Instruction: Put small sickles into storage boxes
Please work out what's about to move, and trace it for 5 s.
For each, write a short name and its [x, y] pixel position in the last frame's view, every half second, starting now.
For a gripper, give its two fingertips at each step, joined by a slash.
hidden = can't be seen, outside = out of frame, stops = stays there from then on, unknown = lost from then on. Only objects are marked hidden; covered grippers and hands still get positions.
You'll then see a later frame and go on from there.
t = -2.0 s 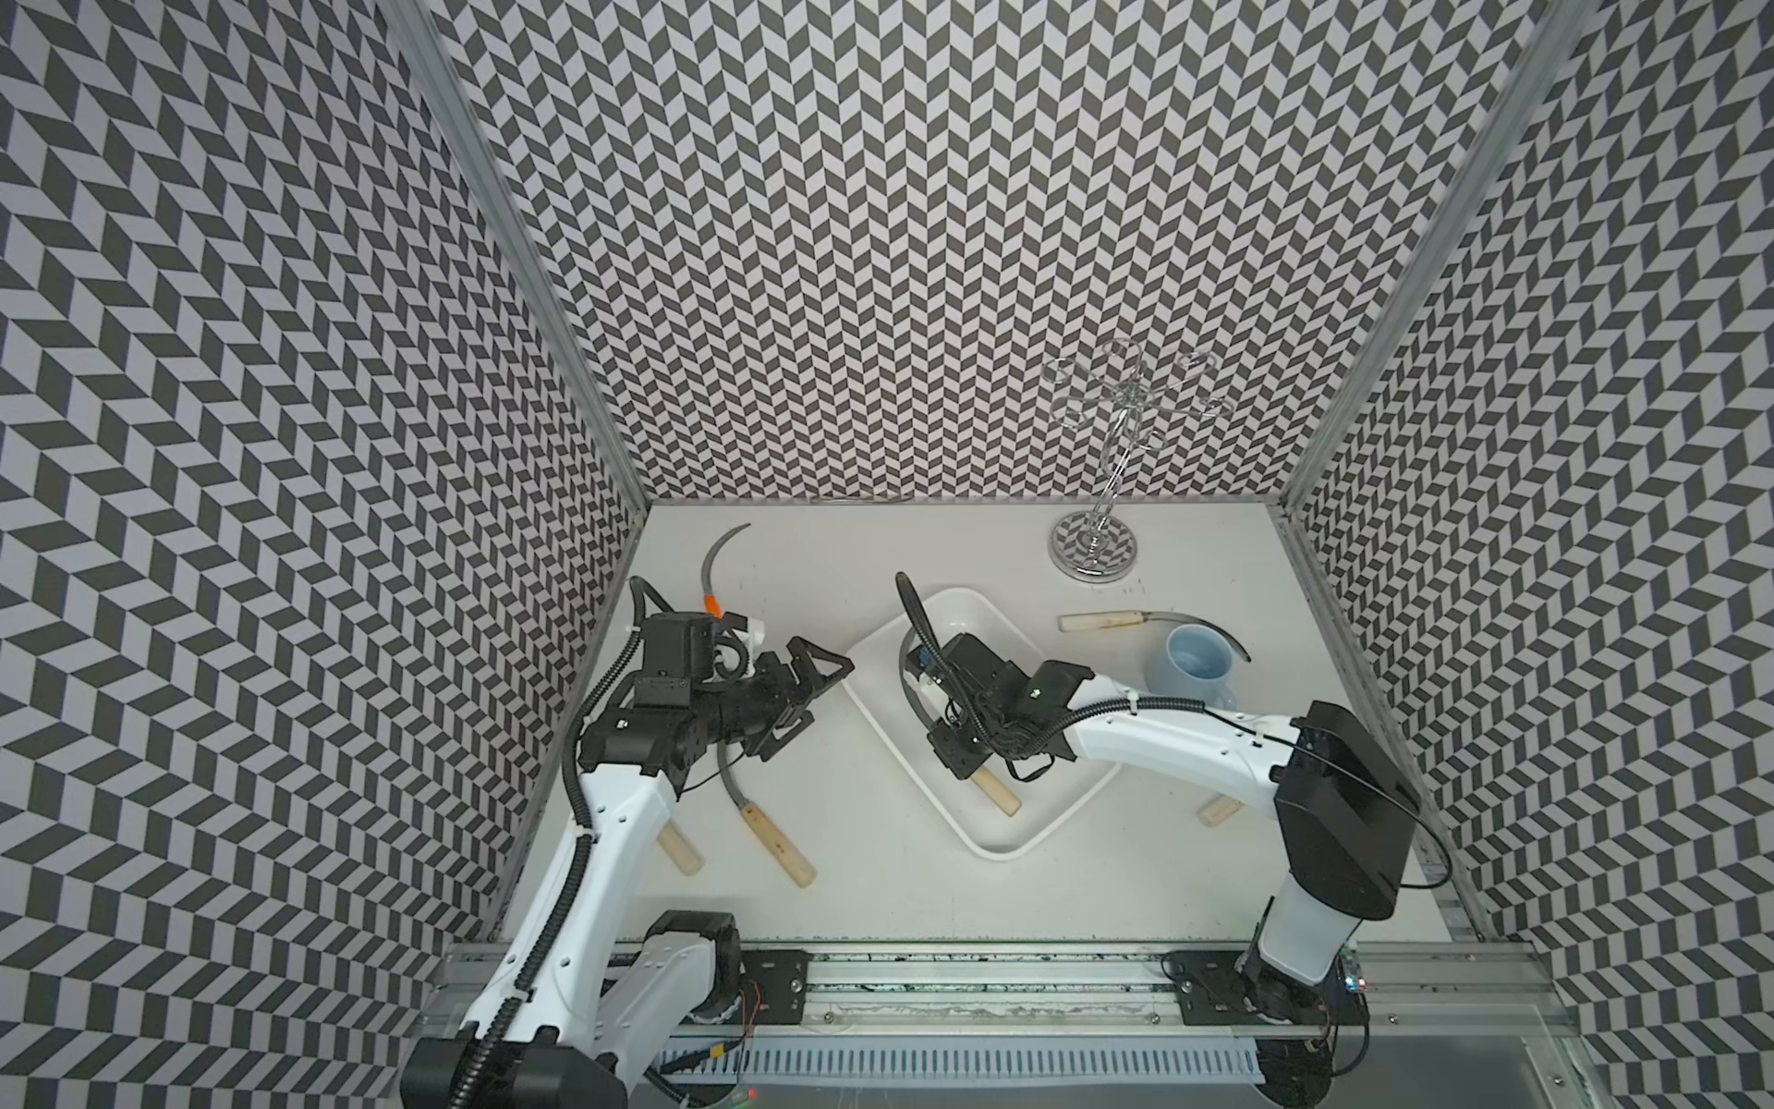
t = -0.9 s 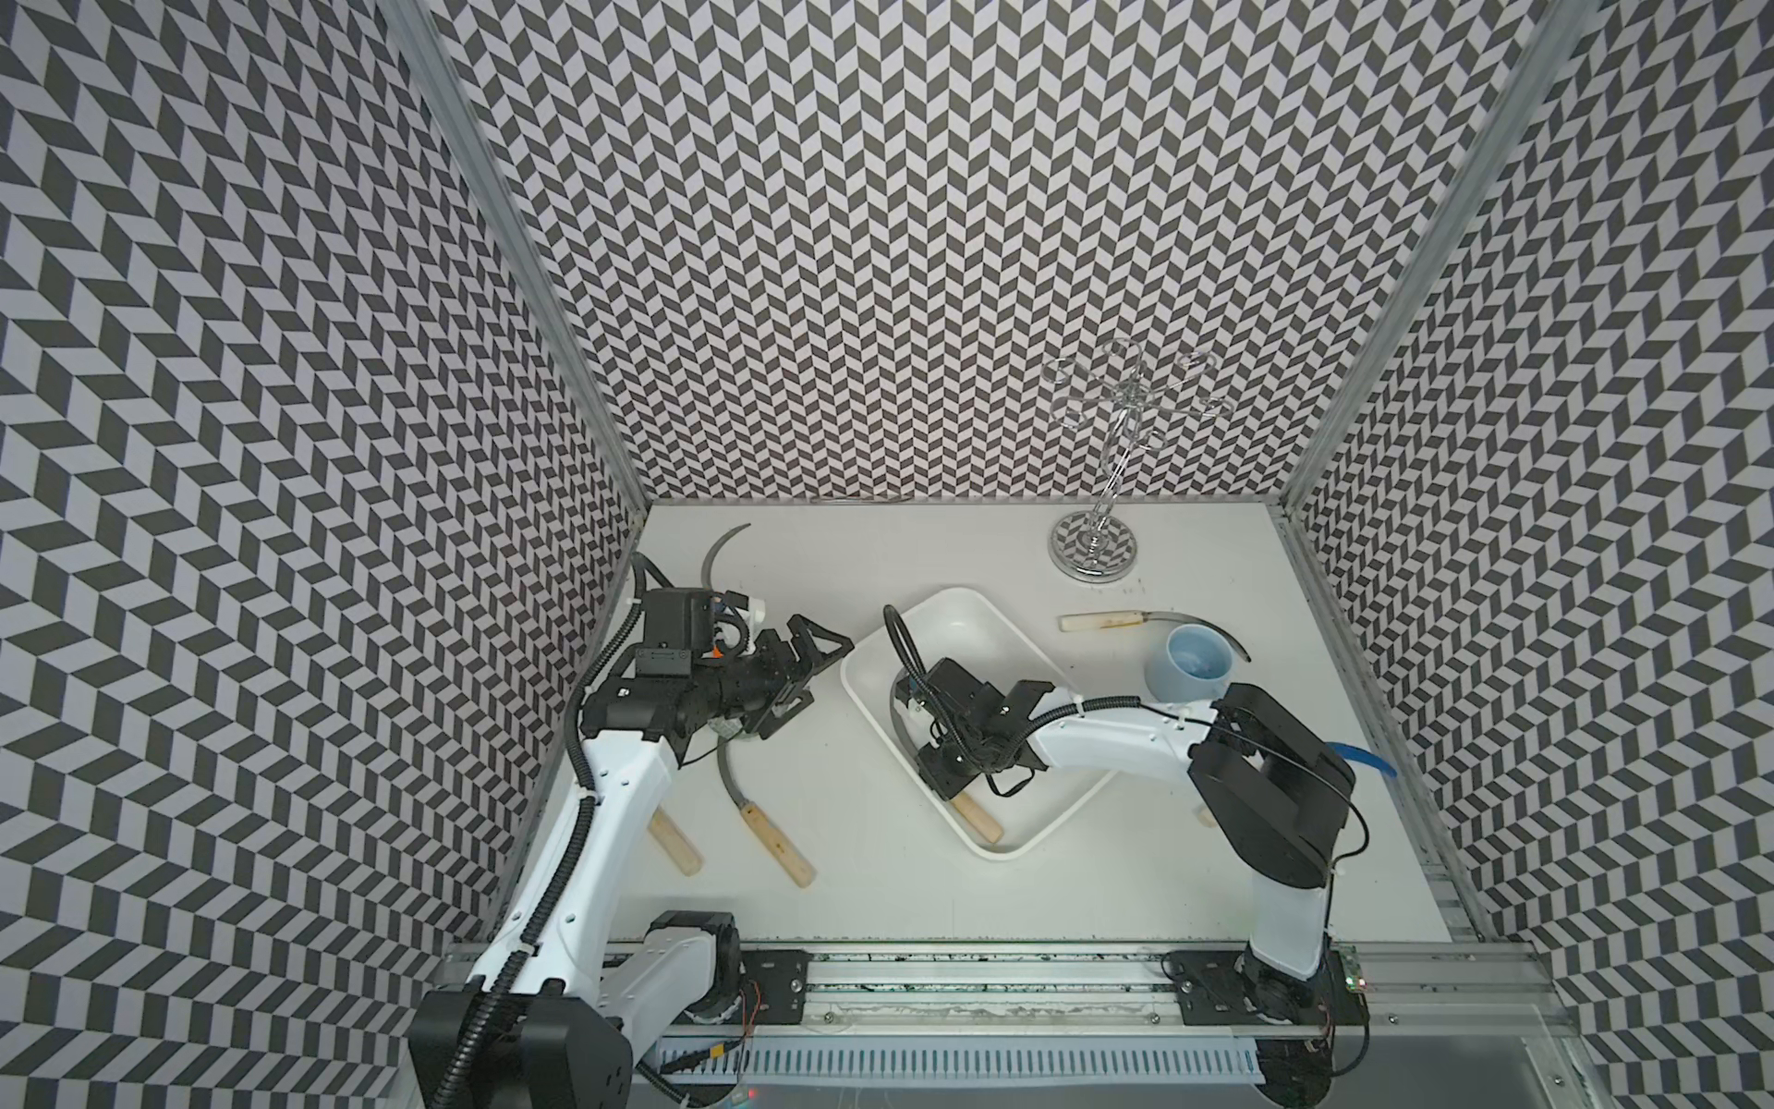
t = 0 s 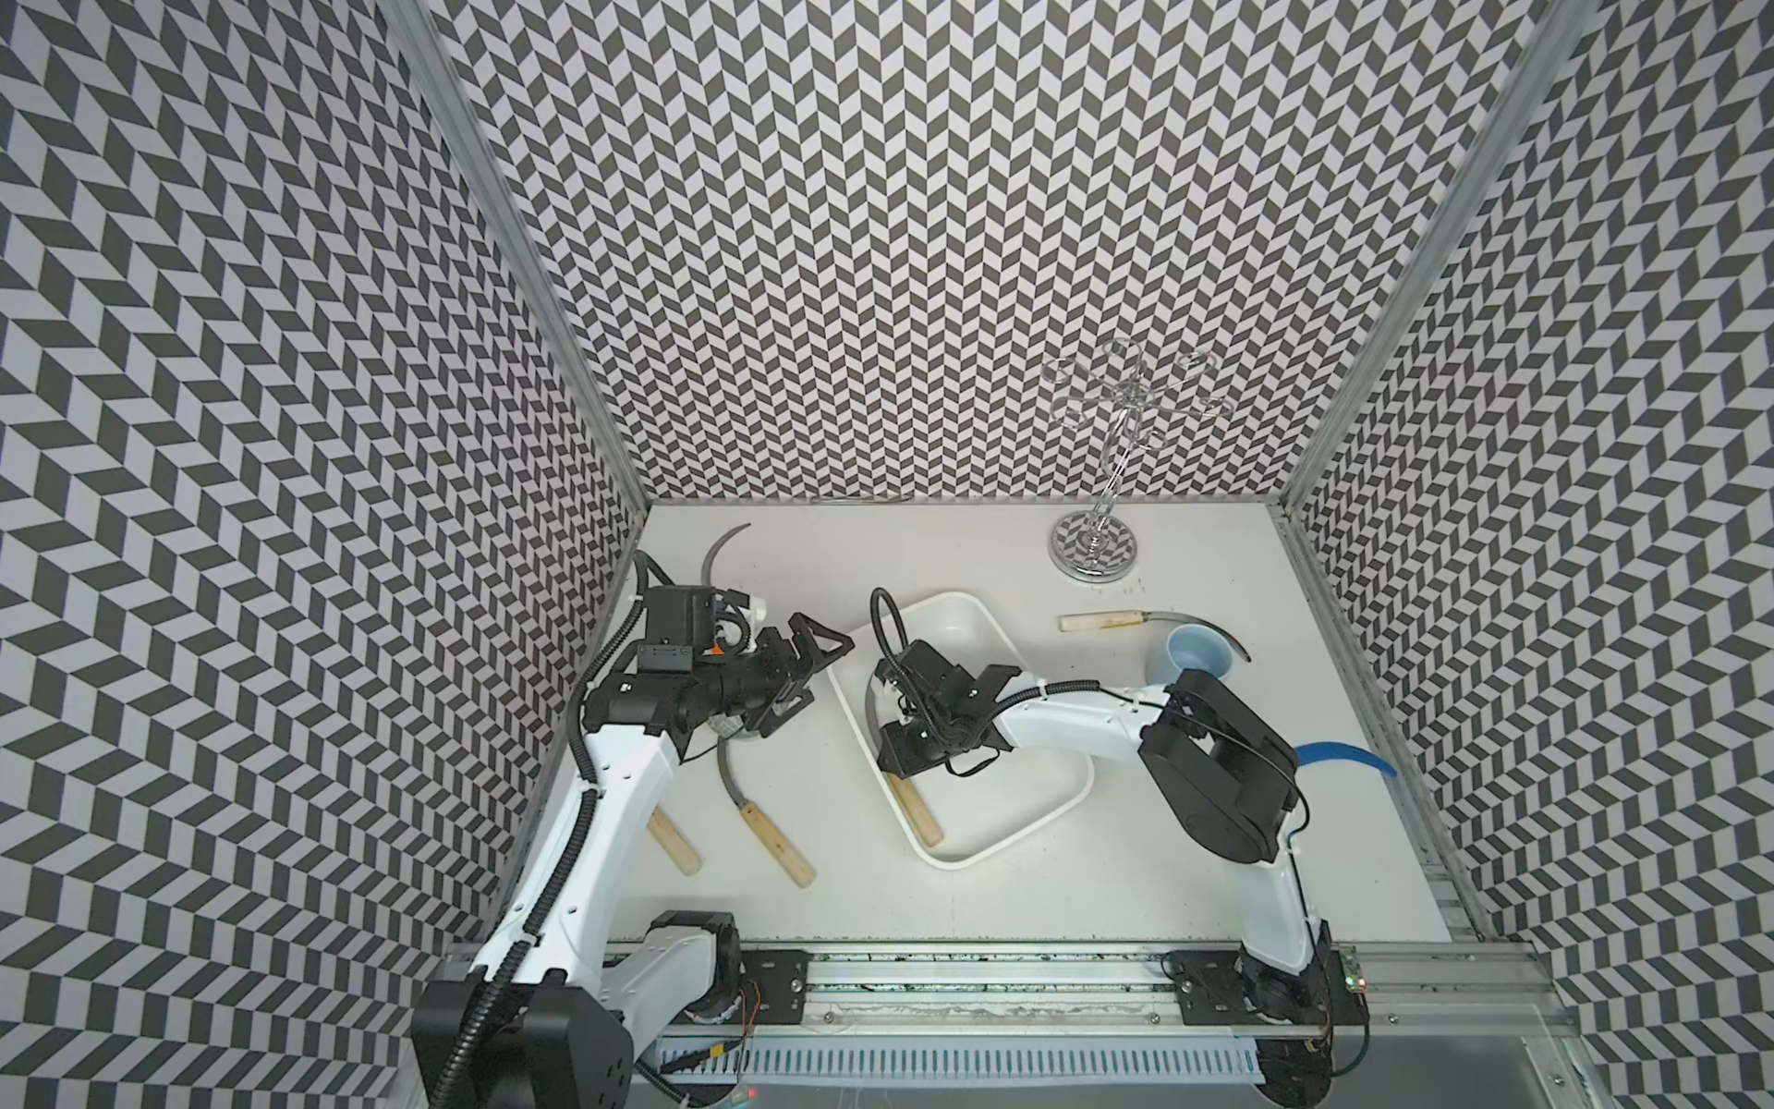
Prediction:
robot's left gripper: [813, 693]/[851, 643] [812, 692]/[850, 643] [808, 690]/[847, 640] [760, 675]/[808, 623] [697, 639]/[748, 584] [635, 582]/[696, 534] [650, 603]/[710, 574] [669, 611]/[719, 590] [685, 614]/[734, 595] stops
robot's right gripper: [880, 764]/[891, 760] [872, 763]/[901, 753] [899, 747]/[942, 728] [929, 683]/[995, 649] [971, 679]/[1039, 641] [999, 687]/[1063, 639] [993, 702]/[1054, 649] [993, 703]/[1054, 654] [997, 699]/[1058, 651] stops

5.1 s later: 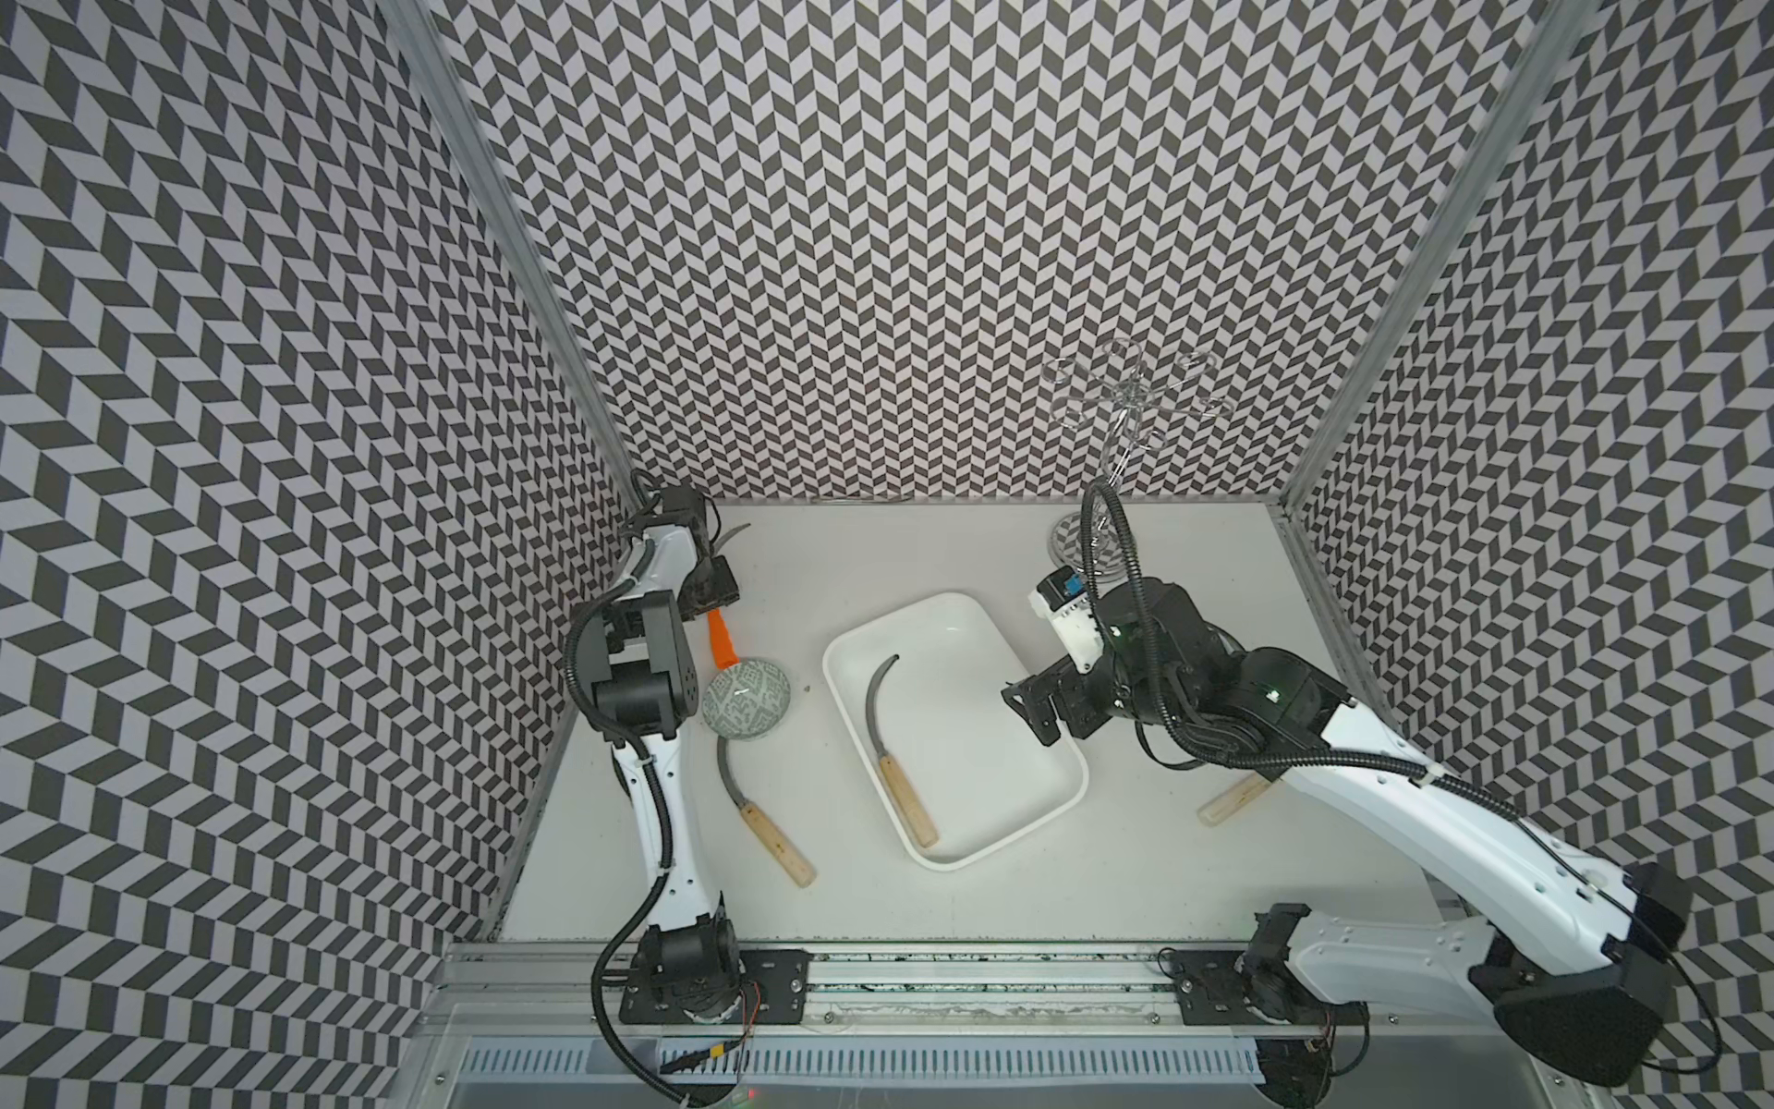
orange-handled sickle: [721, 604] [718, 604] [718, 604] [718, 601] [716, 590] [715, 579] [718, 571] [723, 552] [776, 554] [793, 582] [819, 603]
robot's left gripper: [698, 616]/[730, 604] [709, 611]/[720, 606] [710, 610]/[721, 606] [711, 609]/[722, 604] [710, 596]/[720, 591] [705, 586]/[715, 581] [709, 579]/[718, 573] [716, 553]/[725, 547] [764, 549]/[774, 543] [778, 575]/[789, 568] [806, 603]/[817, 596]
robot's right gripper: [1005, 694]/[1067, 650] [1005, 694]/[1067, 650] [1007, 694]/[1069, 650] [1007, 697]/[1069, 652] [1008, 697]/[1070, 653] [1008, 698]/[1069, 654] [1010, 695]/[1073, 651] [1034, 683]/[1097, 644] [1046, 684]/[1109, 649] [1054, 709]/[1117, 677] [1056, 697]/[1123, 679]

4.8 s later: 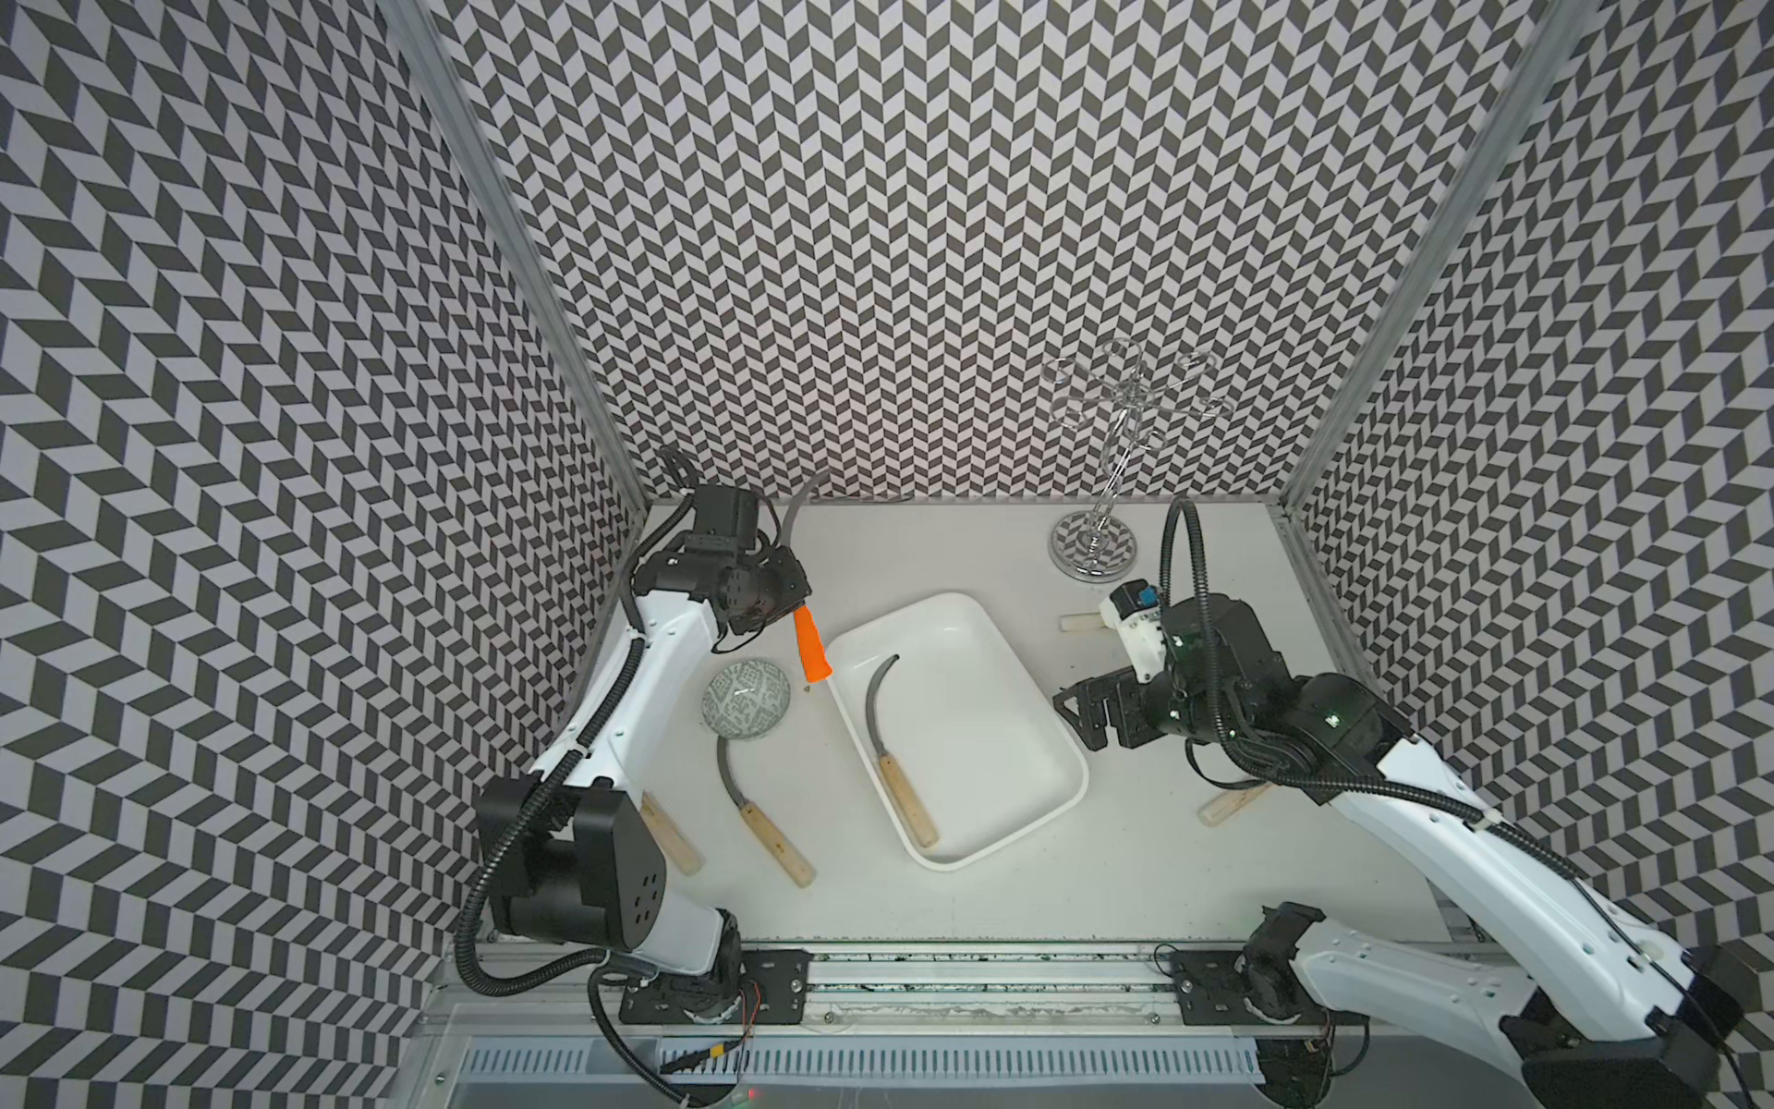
orange-handled sickle: [804, 599] [841, 608] [919, 648] [941, 719] [935, 743] stops
robot's left gripper: [793, 596]/[803, 589] [833, 603]/[844, 598] [903, 635]/[915, 630] [932, 709]/[944, 704] [928, 730]/[932, 728] [899, 761]/[963, 722] [921, 740]/[978, 706] [907, 761]/[962, 734] [906, 771]/[957, 749] [930, 759]/[947, 751] [923, 761]/[935, 756]
robot's right gripper: [1055, 702]/[1121, 678] [1073, 697]/[1140, 683] [1088, 719]/[1156, 702] [1103, 730]/[1170, 710] [1101, 737]/[1167, 714] [1086, 771]/[1145, 745] [1074, 779]/[1129, 753] [1081, 777]/[1137, 750] [1090, 782]/[1147, 755] stops

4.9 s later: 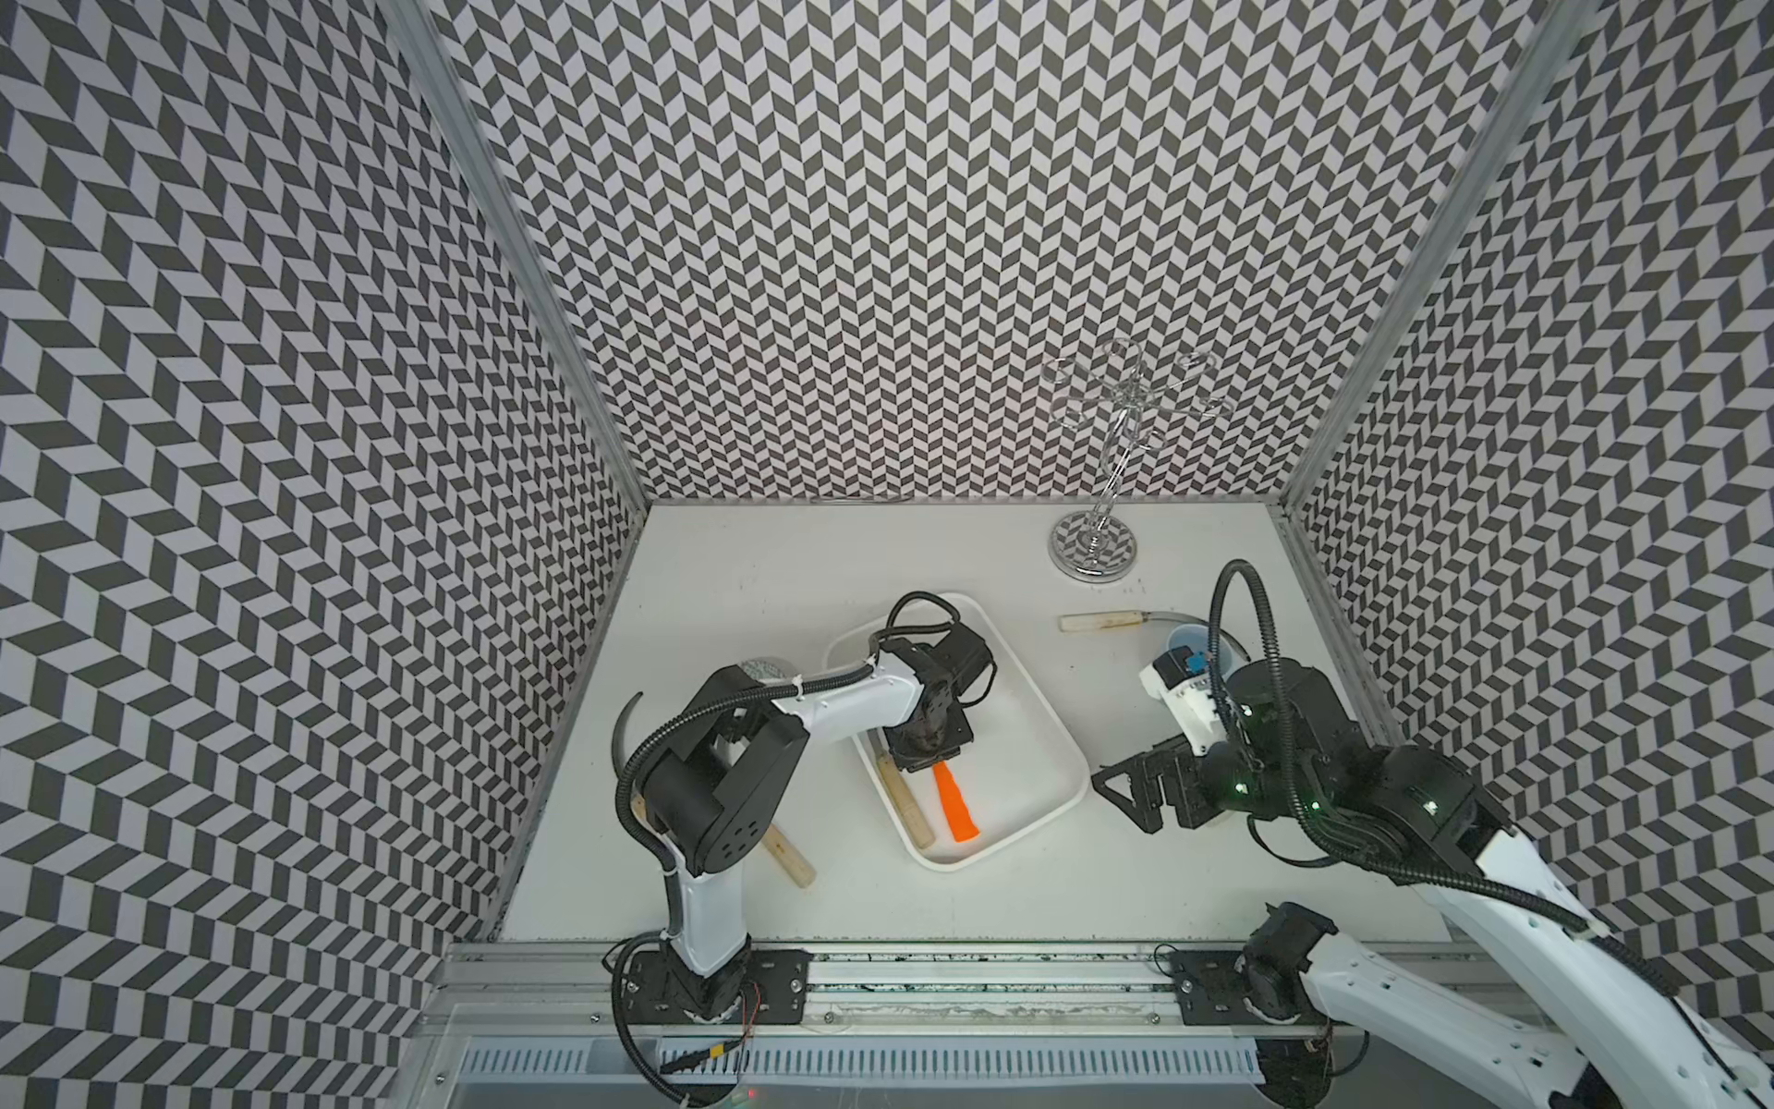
orange-handled sickle: [942, 754] [906, 765] stops
robot's left gripper: [929, 759]/[940, 754] [894, 771]/[905, 766] [892, 762]/[925, 746] [890, 715]/[954, 684] [888, 694]/[959, 674] [897, 723]/[966, 718] [920, 677]/[985, 685] [919, 676]/[983, 697] stops
robot's right gripper: [1094, 783]/[1152, 755] [1093, 787]/[1151, 760] [1092, 786]/[1150, 759] [1087, 754]/[1154, 739] [1125, 701]/[1200, 726] [1215, 719]/[1278, 778] [1261, 737]/[1310, 806] [1263, 753]/[1307, 816] [1263, 757]/[1304, 814] [1268, 762]/[1307, 814] [1264, 745]/[1301, 792]

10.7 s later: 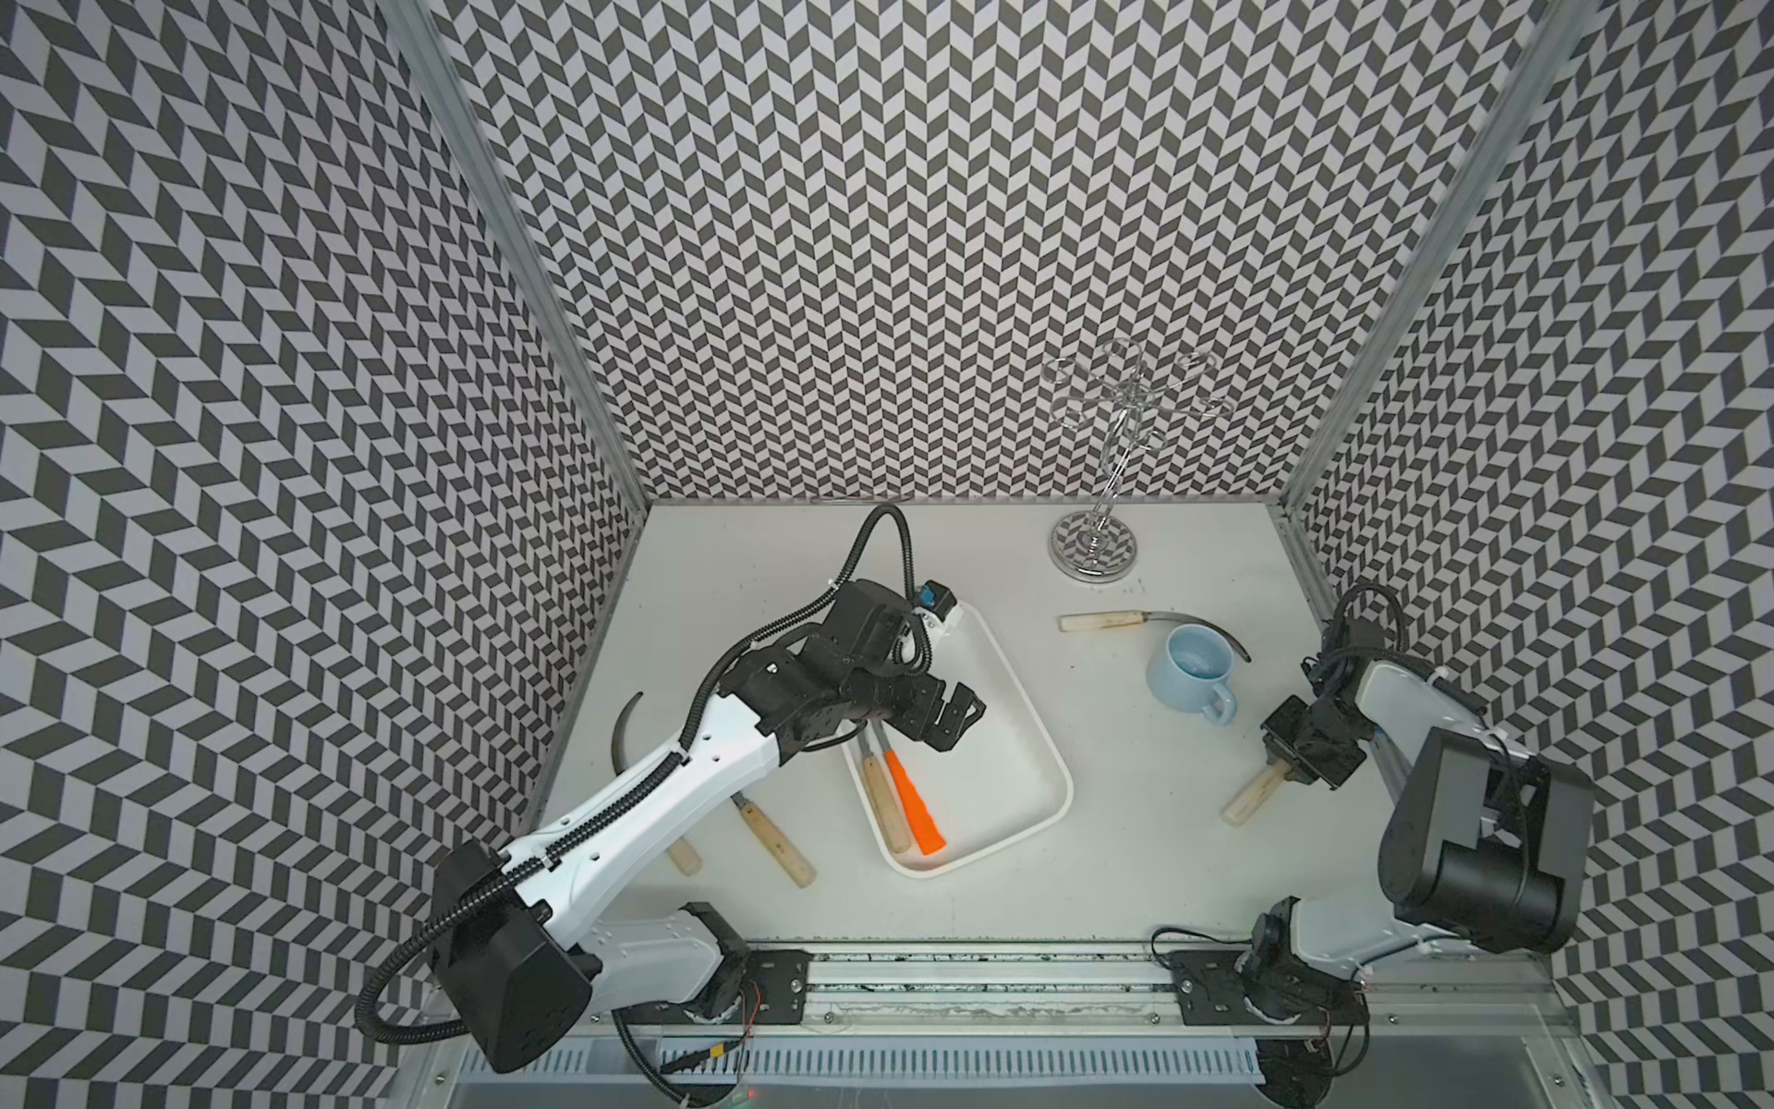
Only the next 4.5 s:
wooden-handled sickle with blue blade: [1297, 760] [1288, 734] [1270, 712] [1204, 678] [1141, 686] [1077, 694] [1022, 712] [985, 732] [967, 743] [965, 746]
robot's left gripper: [921, 673]/[982, 710] [917, 677]/[978, 712] [917, 681]/[977, 715] [888, 687]/[949, 708] [877, 707]/[926, 704] [864, 696]/[910, 681] [834, 708]/[875, 677] [822, 735]/[871, 699] [825, 746]/[877, 711] [808, 721]/[858, 679]
robot's right gripper: [1272, 763]/[1285, 775] [1268, 731]/[1283, 740] [1259, 715]/[1276, 724] [1184, 664]/[1200, 671] [1128, 674]/[1144, 679] [1061, 695]/[1077, 695] [1008, 712]/[1023, 710] [965, 731]/[980, 726] [949, 742]/[964, 737] [946, 744]/[959, 737]

